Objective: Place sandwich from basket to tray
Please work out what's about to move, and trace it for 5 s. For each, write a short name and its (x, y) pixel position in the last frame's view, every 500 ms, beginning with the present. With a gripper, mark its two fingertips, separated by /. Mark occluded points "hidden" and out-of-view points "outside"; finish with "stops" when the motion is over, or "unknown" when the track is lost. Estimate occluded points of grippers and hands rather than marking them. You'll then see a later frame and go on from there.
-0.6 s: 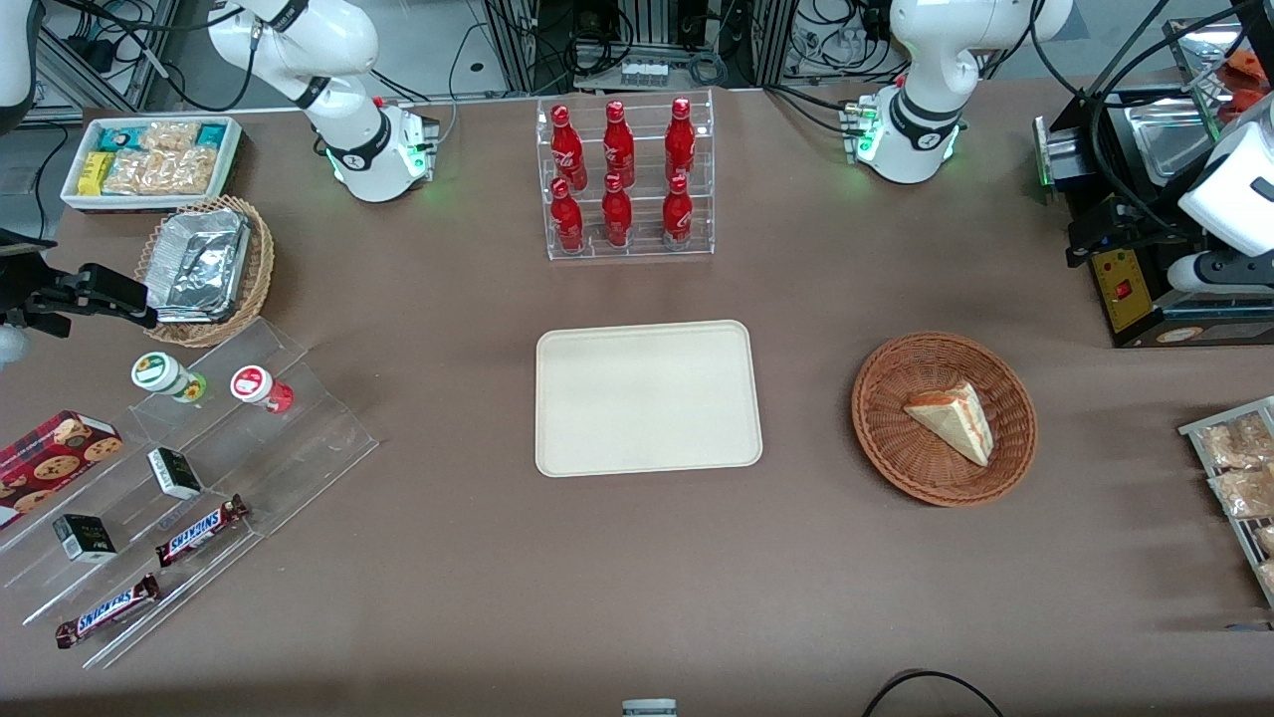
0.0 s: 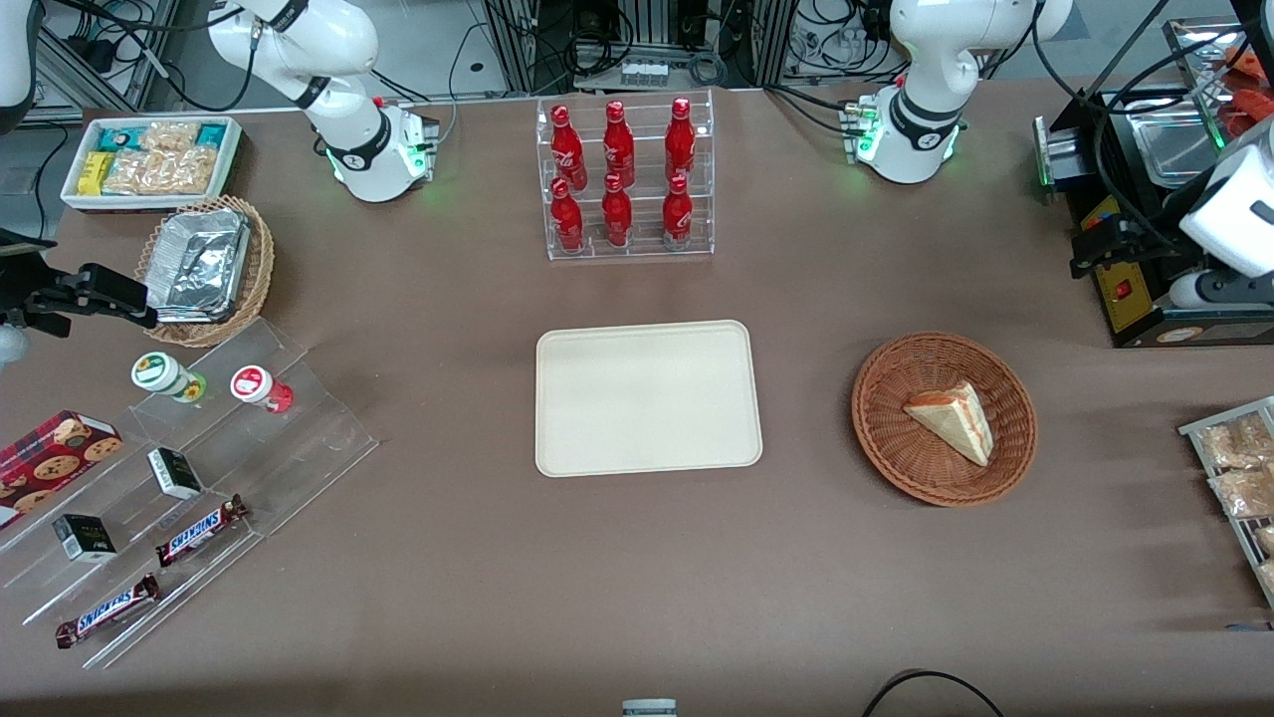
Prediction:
triangular sandwich: (953, 420) (953, 420) (953, 420) (953, 420) (953, 420) (953, 420) (955, 420) (965, 412) (963, 384) (861, 368) (770, 371)
gripper: (1076, 272)/(1159, 271) (1042, 345)/(1111, 331) (978, 396)/(1027, 367) (958, 398)/(1001, 368) (945, 408)/(987, 377) (940, 417)/(980, 387) (945, 414)/(963, 400) (968, 400)/(977, 394) (971, 358)/(980, 354) (863, 330)/(874, 327) (760, 324)/(771, 322)

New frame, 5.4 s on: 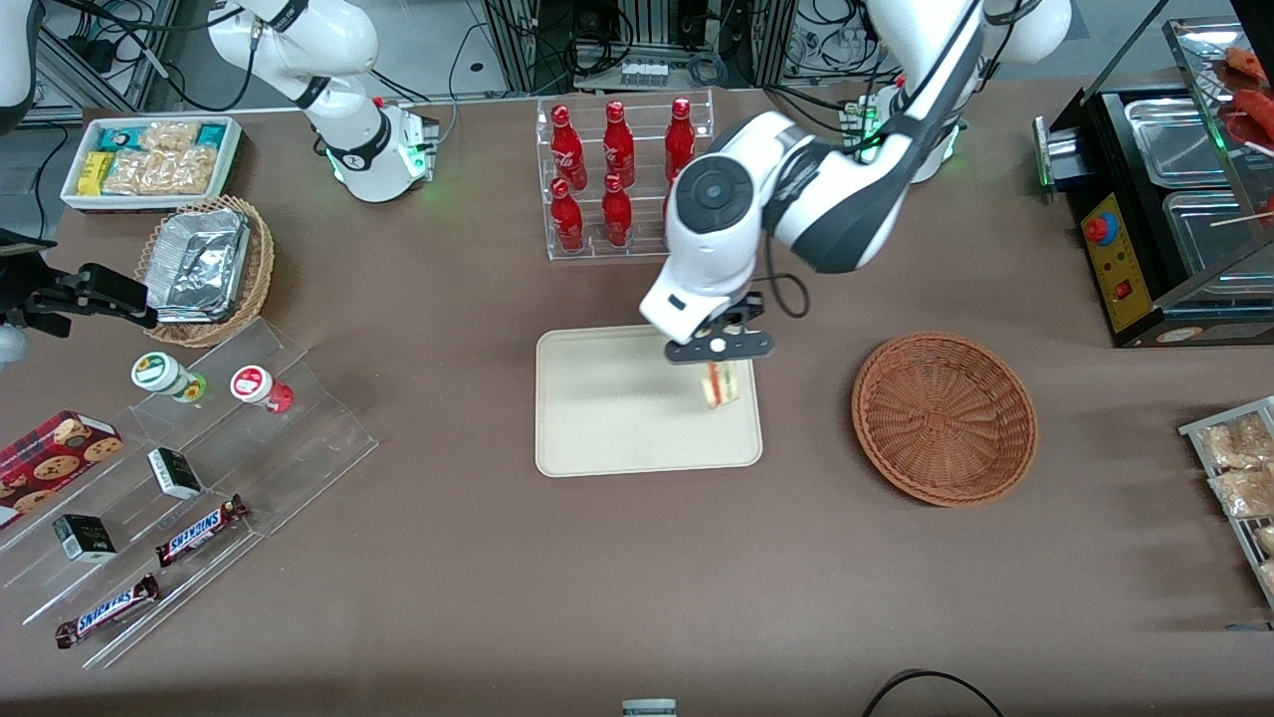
triangular sandwich: (719, 376) (660, 386) (653, 391) stops
gripper: (705, 331)/(715, 330) (652, 346)/(661, 345) (643, 365)/(651, 365) (641, 372)/(649, 372) (621, 375)/(658, 375) (617, 360)/(676, 358) (699, 343)/(767, 331) (791, 304)/(867, 290) (903, 287)/(986, 278) (1003, 268)/(1090, 267) (1053, 257)/(1142, 261)

